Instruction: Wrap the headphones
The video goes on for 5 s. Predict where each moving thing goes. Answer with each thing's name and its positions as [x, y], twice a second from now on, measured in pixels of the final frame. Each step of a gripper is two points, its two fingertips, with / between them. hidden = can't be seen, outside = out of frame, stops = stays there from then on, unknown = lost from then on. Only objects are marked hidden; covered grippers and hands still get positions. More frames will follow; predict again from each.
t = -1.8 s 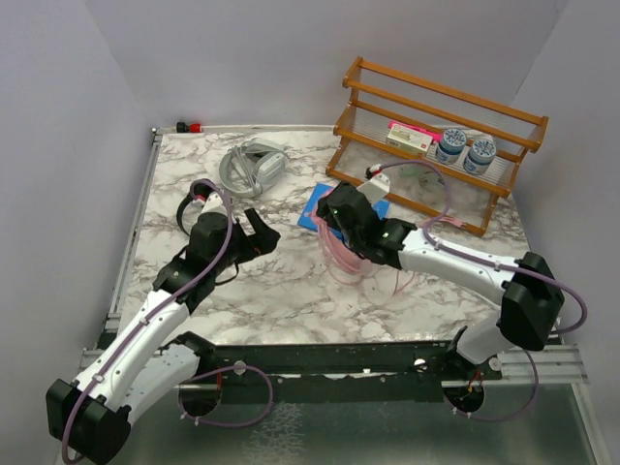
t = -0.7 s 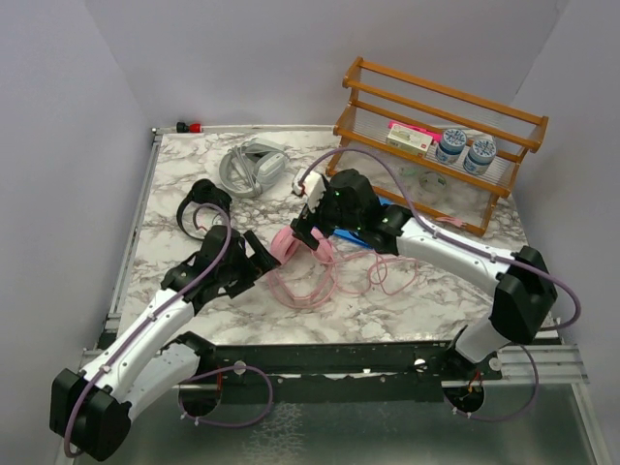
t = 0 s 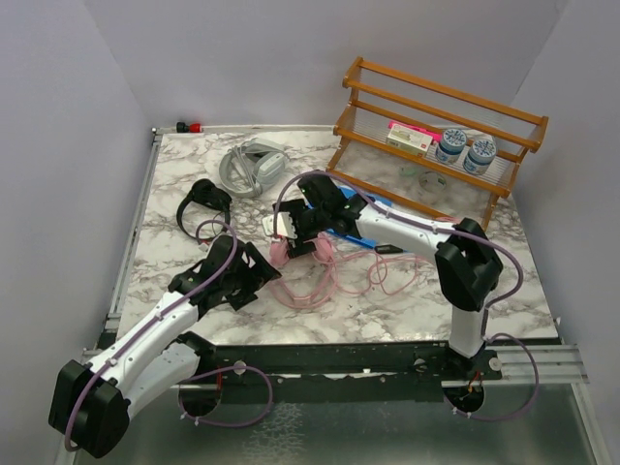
pink headphones: [302, 265] [307, 272] [311, 280] [312, 273] [313, 263] [314, 253] [314, 253] [314, 253] [312, 240] [310, 219] [307, 197]
robot's left gripper: [257, 295]/[280, 275] [254, 293]/[277, 273] [247, 277]/[273, 258] [244, 257]/[273, 244] [257, 254]/[286, 245] [260, 258]/[289, 252] [264, 252]/[291, 247] [270, 256]/[284, 255] [265, 244]/[267, 244] [247, 185]/[250, 184] [247, 171]/[249, 171]
robot's right gripper: [288, 250]/[279, 220] [290, 256]/[275, 234] [300, 258]/[294, 247] [310, 235]/[314, 223] [335, 237]/[345, 229] [327, 239]/[343, 227] [322, 221]/[354, 205] [340, 213]/[374, 200] [353, 213]/[387, 200] [343, 251]/[367, 225] [333, 256]/[355, 230]

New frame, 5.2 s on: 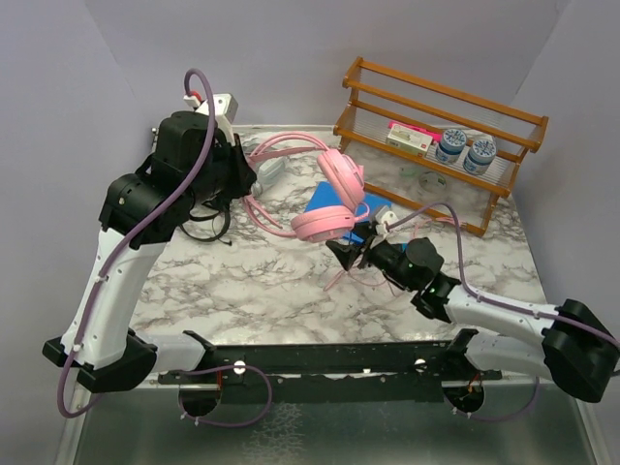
pink headphones: [306, 189] [312, 210] [317, 231] [323, 251] [333, 262] [318, 216] [302, 170] [281, 135] [268, 174] [278, 187] [285, 165]
robot's left gripper: [252, 175]/[255, 175] [259, 193]/[261, 193] [277, 221]/[279, 222] [284, 234]/[286, 235] [303, 236]/[304, 237] [328, 186]/[328, 186] [321, 149]/[322, 149] [232, 160]/[234, 159] [211, 184]/[213, 183] [224, 193]/[226, 193] [248, 179]/[249, 178]
robot's right gripper: [328, 240]/[343, 224] [382, 194]/[382, 194] [402, 160]/[403, 160] [387, 150]/[389, 149] [360, 165]/[363, 163] [331, 206]/[335, 201] [301, 247]/[302, 244] [275, 268]/[275, 267] [289, 250]/[289, 250] [302, 237]/[302, 236] [297, 274]/[297, 273]

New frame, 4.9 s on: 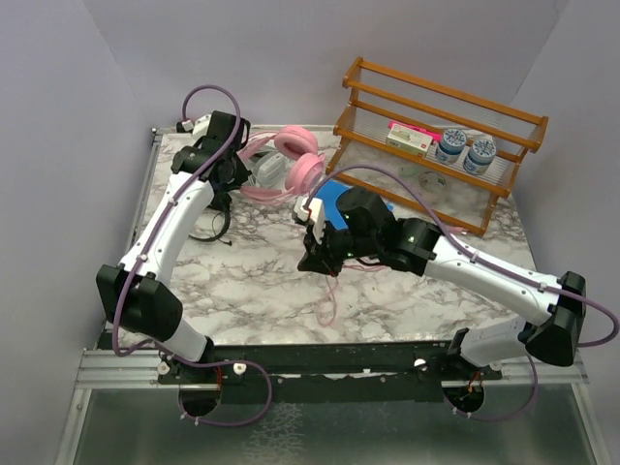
pink headphones: [281, 165] [300, 166] [300, 167] [299, 178] [298, 212] [295, 232] [299, 237] [307, 239] [316, 242] [308, 243] [295, 243]
robot's left gripper: [238, 181]/[240, 180] [258, 184]/[259, 182] [258, 190]/[259, 188] [258, 200]/[259, 199] [256, 212]/[258, 212] [256, 220]/[258, 220] [252, 215]/[254, 216] [262, 212]/[264, 213] [281, 209]/[283, 210] [268, 212]/[270, 213] [251, 214]/[253, 215]
robot's right gripper: [299, 268]/[299, 267] [280, 314]/[280, 314] [280, 339]/[280, 337] [257, 304]/[258, 303] [284, 227]/[284, 225] [313, 203]/[316, 199] [342, 193]/[344, 190] [351, 187]/[355, 185] [358, 183]/[370, 179] [380, 166]/[396, 164] [411, 127]/[412, 127]

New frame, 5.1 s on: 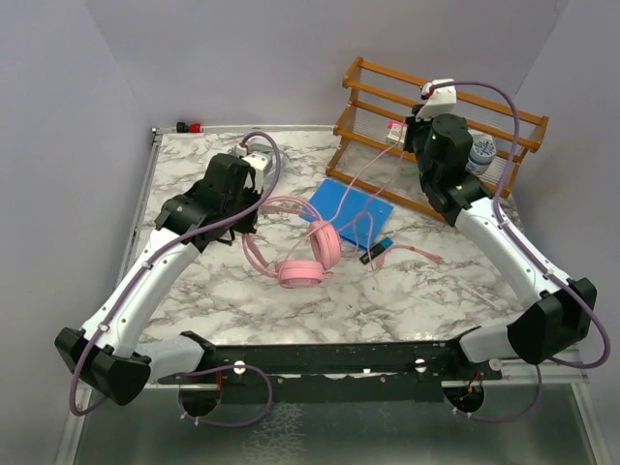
pink headphones: [293, 243] [318, 257] [327, 178] [305, 169] [282, 160] [260, 151] [289, 190] [303, 222] [316, 230] [320, 247] [332, 231]
robot's left gripper: [255, 218]/[257, 219] [285, 227]/[287, 228] [288, 168]/[289, 168] [265, 142]/[266, 140] [208, 161]/[209, 159] [201, 167]/[203, 166] [233, 178]/[235, 178] [255, 202]/[258, 202] [271, 211]/[273, 212] [280, 221]/[282, 223] [299, 209]/[301, 210]
robot's right gripper: [412, 118]/[413, 118] [391, 148]/[391, 148] [361, 209]/[362, 209] [318, 243]/[318, 242] [300, 242]/[300, 242] [303, 264]/[303, 264] [321, 209]/[321, 208] [342, 184]/[343, 183] [349, 176]/[351, 175] [359, 185]/[362, 184] [344, 193]/[349, 189]

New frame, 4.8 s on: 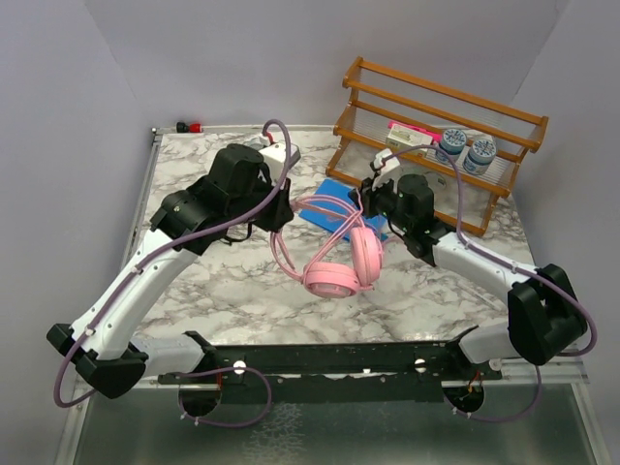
pink headphones: [327, 248] [338, 205] [349, 162] [324, 133] [295, 154] [288, 155] [295, 169] [282, 171] [280, 154] [280, 125] [277, 107]
robot's left gripper: [292, 214]/[294, 215] [312, 200]/[313, 200] [298, 145]/[300, 144] [274, 122]/[276, 121] [245, 155]/[246, 154] [237, 145]/[239, 144] [244, 172]/[246, 171] [223, 177]/[225, 176] [225, 156]/[227, 155] [222, 133]/[224, 131] [211, 112]/[213, 110]
robot's right gripper: [350, 192]/[354, 189] [337, 197]/[342, 192] [320, 237]/[322, 234] [303, 293]/[302, 287] [283, 290]/[282, 282] [272, 310]/[272, 304] [261, 260]/[262, 254] [301, 202]/[304, 199] [318, 255]/[326, 246] [295, 242]/[315, 222] [278, 233]/[299, 221]

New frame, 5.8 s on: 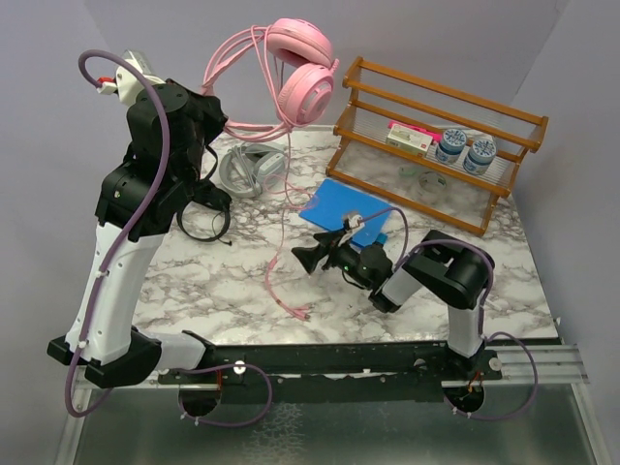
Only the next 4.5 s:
pink headphones: [272, 79] [273, 76] [251, 58] [186, 46] [144, 63] [149, 67] [165, 60] [212, 79] [255, 112] [270, 131]
robot's left gripper: [211, 100]/[213, 98] [212, 100]/[213, 98] [209, 81]/[211, 79] [142, 88]/[143, 86] [109, 106]/[110, 104] [106, 111]/[107, 108] [121, 99]/[121, 97] [187, 107]/[188, 105] [213, 135]/[215, 134] [227, 149]/[228, 148]
robot's right gripper: [292, 248]/[312, 235] [263, 232]/[280, 215] [276, 241]/[276, 241] [311, 288]/[311, 287] [396, 239]/[396, 239] [462, 230]/[491, 252] [361, 242]/[395, 226] [309, 211]/[333, 186] [292, 198]/[307, 172] [278, 188]/[289, 158]

